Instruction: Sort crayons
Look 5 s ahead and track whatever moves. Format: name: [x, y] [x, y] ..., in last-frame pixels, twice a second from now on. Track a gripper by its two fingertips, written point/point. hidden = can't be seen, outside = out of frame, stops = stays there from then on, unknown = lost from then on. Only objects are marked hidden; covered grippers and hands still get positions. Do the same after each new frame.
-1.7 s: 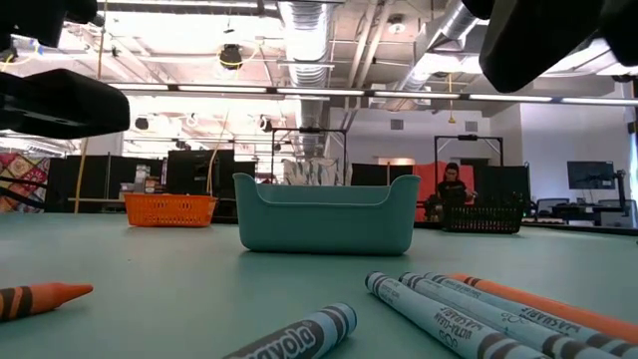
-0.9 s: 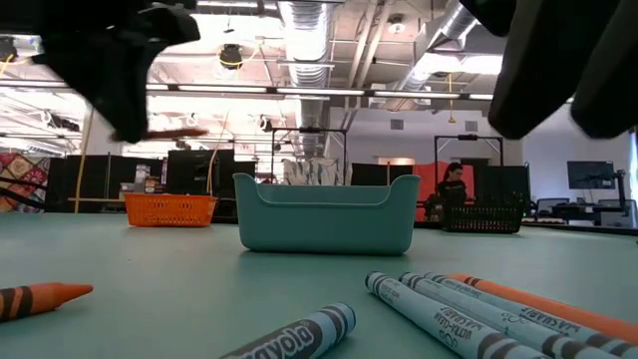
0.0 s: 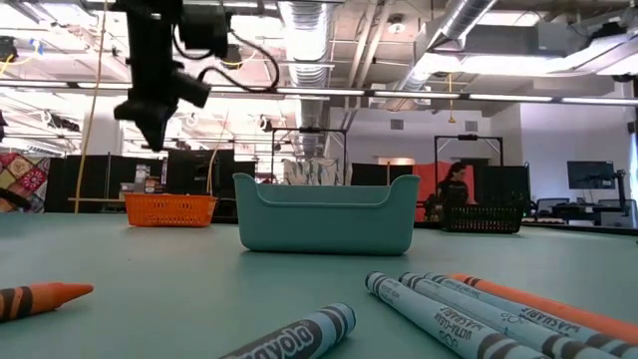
orange crayon: [38, 299] [38, 299] [38, 299] [38, 299] [38, 299] [38, 299] [38, 299] [38, 299] [38, 299] [52, 312] [61, 295]
robot's left gripper: [161, 148]/[161, 148] [162, 167]/[162, 167] [165, 168]/[165, 169] [163, 172]/[167, 171] [171, 158]/[169, 153] [166, 84]/[157, 53] [88, 162]/[53, 123] [24, 186]/outside outside outside outside

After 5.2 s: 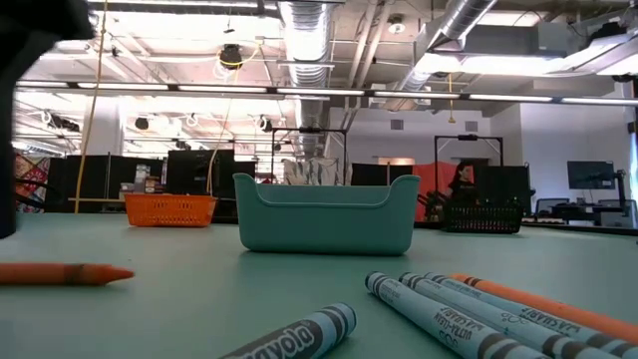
orange crayon: [62, 273] [127, 252] [156, 244] [172, 241] [188, 238] [193, 237] stops
robot's left gripper: outside [128, 164]/[128, 164] [232, 91]/[218, 99] [299, 64]/[295, 63] [367, 64]/[374, 58] outside outside outside outside outside outside

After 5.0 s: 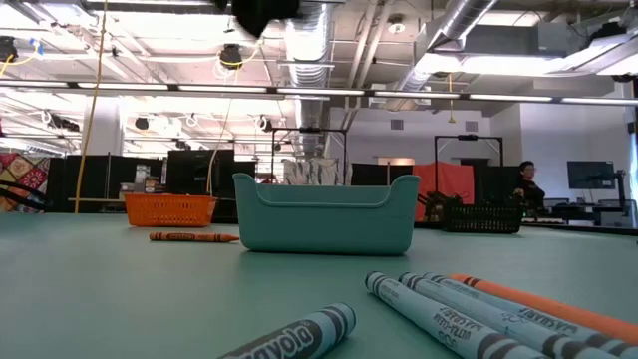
orange crayon: [193, 237] [193, 237] [193, 237] [189, 234] [196, 200] [188, 167] [177, 162] hidden hidden hidden hidden
robot's left gripper: [312, 13]/outside [203, 178]/[192, 177] [185, 254]/[173, 260] [188, 247]/[188, 248] [210, 200]/[210, 200] [198, 161]/[198, 161] [171, 172]/[171, 172] [174, 184]/[173, 189] [197, 158]/[199, 161] [229, 119]/[227, 121] [212, 129]/[200, 133]
robot's right gripper: outside outside outside outside outside outside outside outside outside/[604, 78] [518, 170]/[503, 175] [446, 191]/[387, 174]

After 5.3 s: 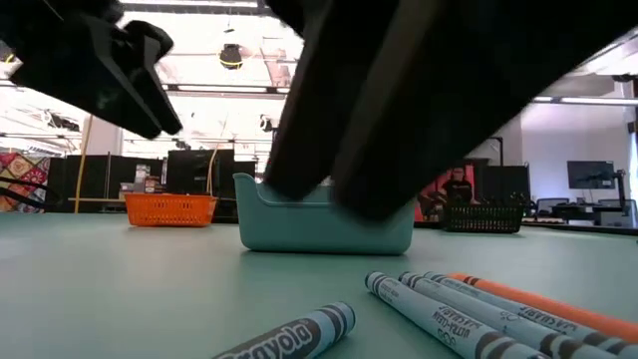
orange crayon: [553, 308] [553, 308] [553, 308] [553, 308] [553, 308] [553, 308] [553, 308] [553, 308] [553, 308] [549, 306] [551, 293]
teal crayon: [297, 337] [295, 342] [263, 260] [238, 137] [290, 151] hidden hidden hidden hidden hidden hidden
teal crayon: [538, 319] [538, 319] [538, 319] [538, 319] [538, 319] [538, 319] [538, 319] [538, 319] [538, 319] [526, 323] [518, 325]
teal crayon: [500, 322] [500, 322] [500, 322] [500, 322] [500, 322] [500, 322] [500, 322] [500, 322] [500, 322] [474, 323] [418, 323]
teal crayon: [449, 323] [449, 323] [449, 323] [449, 323] [449, 323] [449, 323] [449, 323] [449, 323] [449, 323] [420, 323] [324, 322]
robot's left gripper: [181, 130]/[163, 134] [141, 104]/[115, 105] [141, 93]/[116, 94] [147, 89]/[126, 89] [159, 80]/[145, 77] [151, 128]/[134, 136] [154, 129]/[138, 138] [179, 108]/[164, 113] [174, 112]/[155, 117] stops
robot's right gripper: [362, 220]/[290, 199] outside outside [325, 129]/[324, 129] [341, 148]/[341, 148] [345, 160]/[348, 159] [387, 76]/[398, 83] [535, 111]/[555, 125] [505, 208]/[535, 214] [518, 283]/[547, 276] [595, 320]/[601, 309]

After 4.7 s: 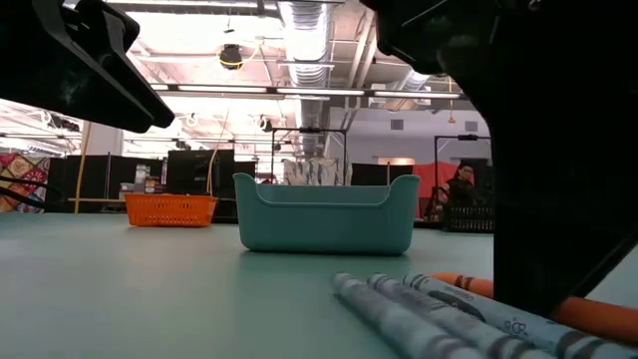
orange crayon: [546, 304] [554, 285] hidden hidden hidden hidden hidden hidden [298, 28] [235, 131] [193, 168]
teal crayon: [457, 323] [393, 323] [399, 323] [405, 323] stops
teal crayon: [401, 323] [272, 322] [258, 322] [244, 321] [232, 321] stops
robot's left gripper: [172, 114]/[151, 119] [173, 114]/[152, 119] [213, 34]/[194, 26] outside outside outside outside outside outside [249, 127]/[248, 127] [207, 162]/[207, 162]
robot's right gripper: outside [609, 302]/[609, 301] [524, 145]/[524, 145] outside outside outside outside outside outside [529, 85]/[533, 79] outside

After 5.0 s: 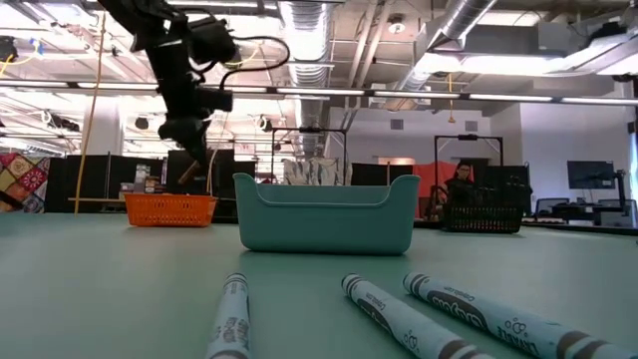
teal crayon: [518, 325] [518, 325] [518, 325] [518, 325] [524, 326] [560, 292] [548, 209] [535, 125] [522, 42] [428, 83] [352, 117]
robot's left gripper: [207, 162]/[207, 162] [179, 189]/[178, 192] [190, 167]/[188, 174] [206, 121]/[204, 122] [215, 87]/[207, 82] [217, 56]/[206, 48] [213, 25]/[196, 10] outside [160, 38]/[100, 12] [75, 70]/outside outside
robot's right gripper: outside outside [535, 212]/[548, 205] [423, 239]/[452, 232] [432, 294]/[457, 273] [537, 313]/[542, 294] [595, 312]/[595, 311] [592, 135]/[592, 135] [451, 65]/[451, 65] [370, 99]/[370, 99] [326, 138]/[326, 138]

